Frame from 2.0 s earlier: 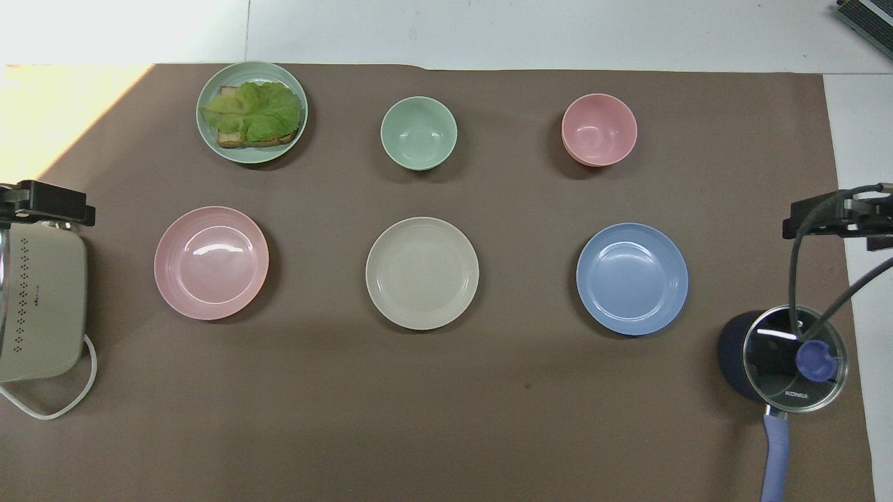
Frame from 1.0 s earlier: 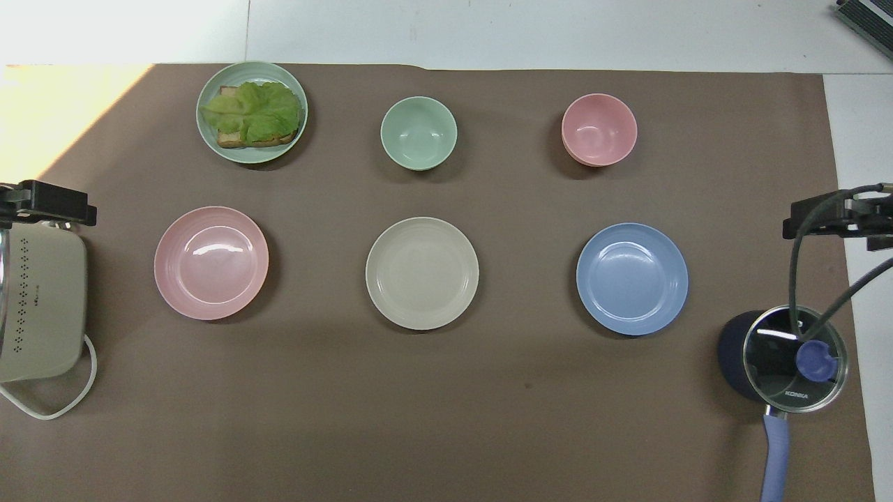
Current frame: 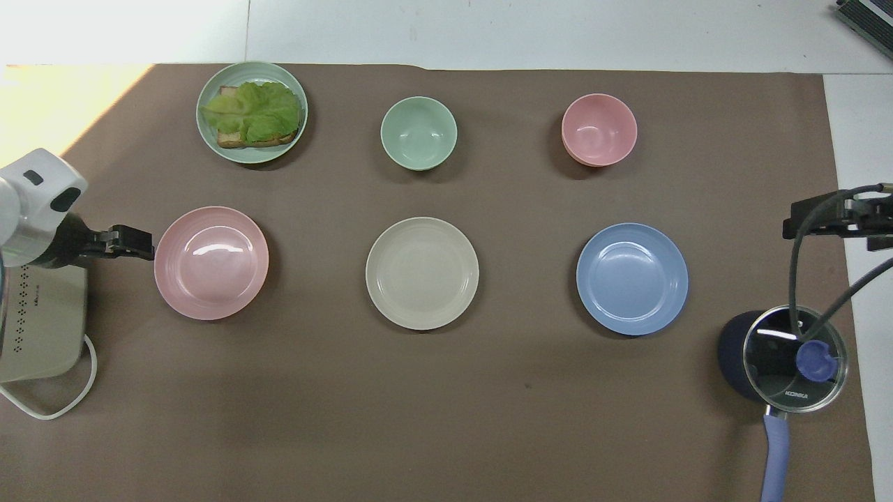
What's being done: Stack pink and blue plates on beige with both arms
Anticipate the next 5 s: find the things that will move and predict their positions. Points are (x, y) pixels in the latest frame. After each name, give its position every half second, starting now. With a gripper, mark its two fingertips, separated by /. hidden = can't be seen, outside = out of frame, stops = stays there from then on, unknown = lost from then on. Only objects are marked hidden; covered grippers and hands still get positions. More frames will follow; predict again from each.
pink plate: (211, 262) (211, 262) (211, 263) (216, 273) (227, 265) (330, 263) (412, 269) (420, 272) stops
robot's left gripper: (149, 252)/(90, 260) (183, 277)/(132, 288) (187, 288)/(141, 304) (166, 294)/(162, 296) (158, 286)/(156, 287) (299, 290)/(297, 291) (359, 287)/(357, 289) (362, 268)/(323, 286) (190, 212)/(130, 223) (79, 199)/(2, 204) (78, 200)/outside
robot's right gripper: (869, 241)/(789, 230) (869, 241)/(789, 230) (869, 241)/(789, 230) (870, 241)/(790, 230) (873, 241)/(793, 230) (875, 242)/(795, 230) (875, 243)/(795, 231) (877, 243)/(797, 231) (878, 242)/(799, 230) (864, 226)/(786, 215) (786, 216)/(721, 209)

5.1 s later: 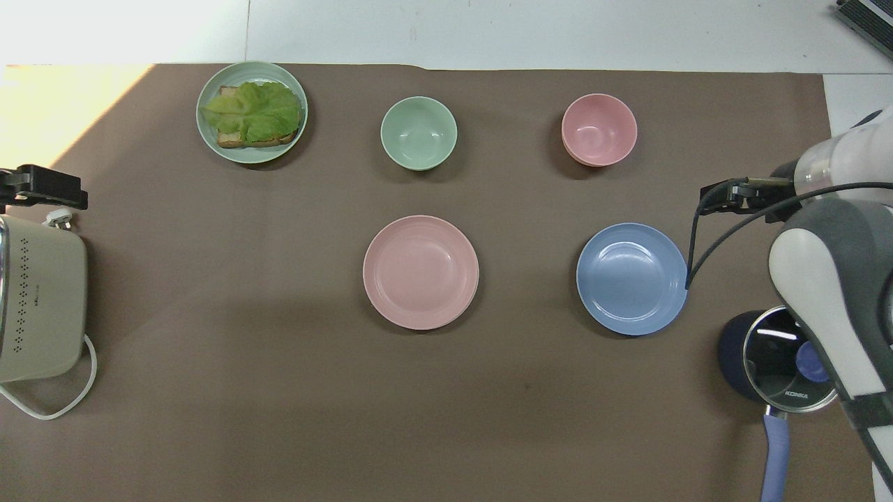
blue plate: (632, 279) (632, 279) (632, 279) (632, 279) (621, 270) (612, 240) (566, 220) (477, 226) (439, 257) (426, 262) (422, 270)
robot's right gripper: (765, 217)/(704, 210) (721, 225)/(668, 219) (715, 255)/(666, 252) (697, 275)/(661, 273) (673, 278)/(668, 277) (669, 254)/(667, 254) (640, 217)/(638, 217) (542, 233)/(540, 232) (500, 262)/(498, 261) (485, 267)/(482, 267) (494, 261)/(465, 258)

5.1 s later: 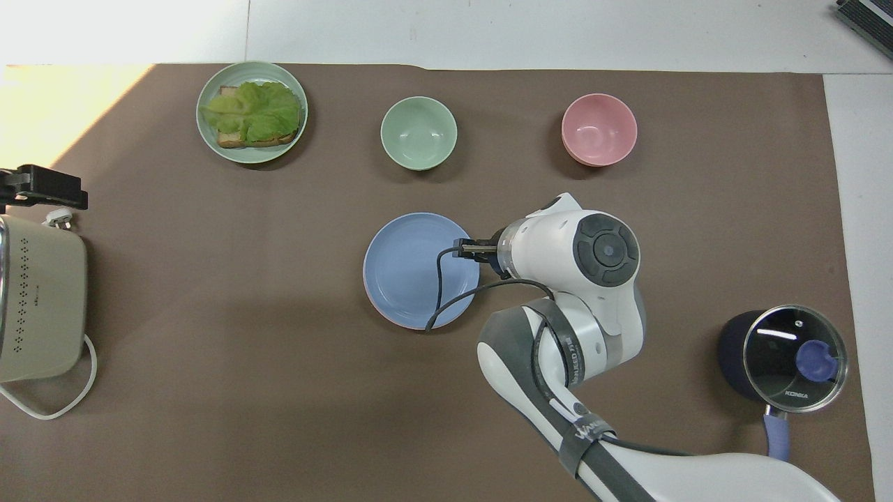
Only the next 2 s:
robot's right gripper: (498, 259)/(465, 255) (632, 233)/(577, 222) (777, 213)/(712, 198) (826, 245)/(752, 229) (831, 255)/(756, 241)

